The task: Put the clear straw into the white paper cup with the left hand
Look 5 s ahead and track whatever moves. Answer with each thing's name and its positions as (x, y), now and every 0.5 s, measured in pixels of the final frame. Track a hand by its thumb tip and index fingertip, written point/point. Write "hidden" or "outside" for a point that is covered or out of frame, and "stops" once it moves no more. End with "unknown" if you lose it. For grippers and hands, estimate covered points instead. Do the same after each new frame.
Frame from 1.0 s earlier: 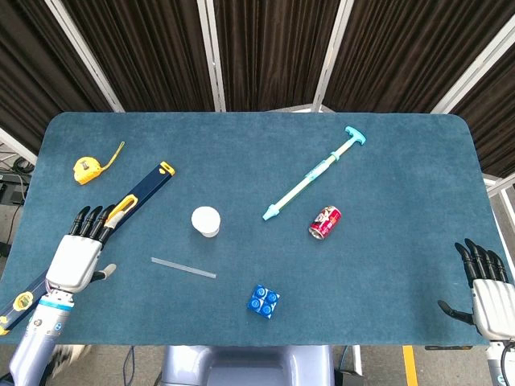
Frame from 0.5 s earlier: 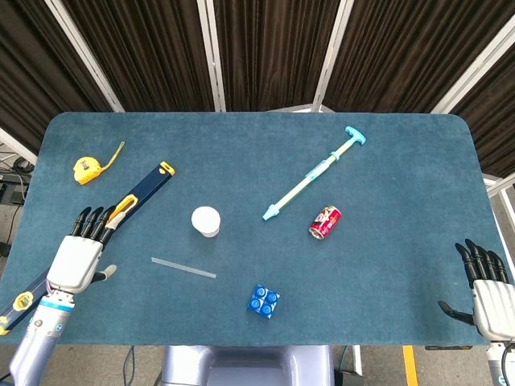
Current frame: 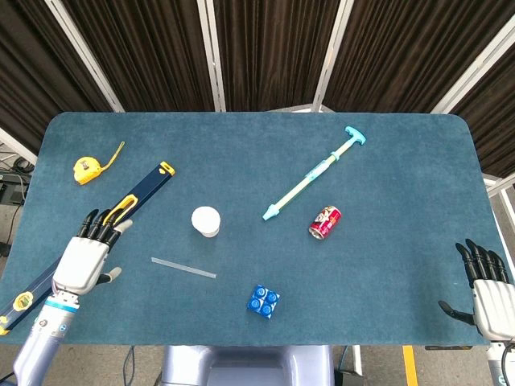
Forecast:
clear straw: (183, 268) (183, 268) (183, 268) (183, 268) (183, 268) (182, 268) (181, 265) (180, 257) (186, 230) (208, 210) (215, 209)
left robot hand: (119, 269)/(131, 222) (141, 283)/(149, 258) (168, 276)/(174, 259) (186, 274)/(191, 262) (186, 275)/(190, 266) (186, 274)/(188, 267) (184, 269)/(186, 264) (183, 262)/(184, 257) (192, 234)/(191, 228) (209, 216)/(212, 207) (216, 211)/(216, 204)

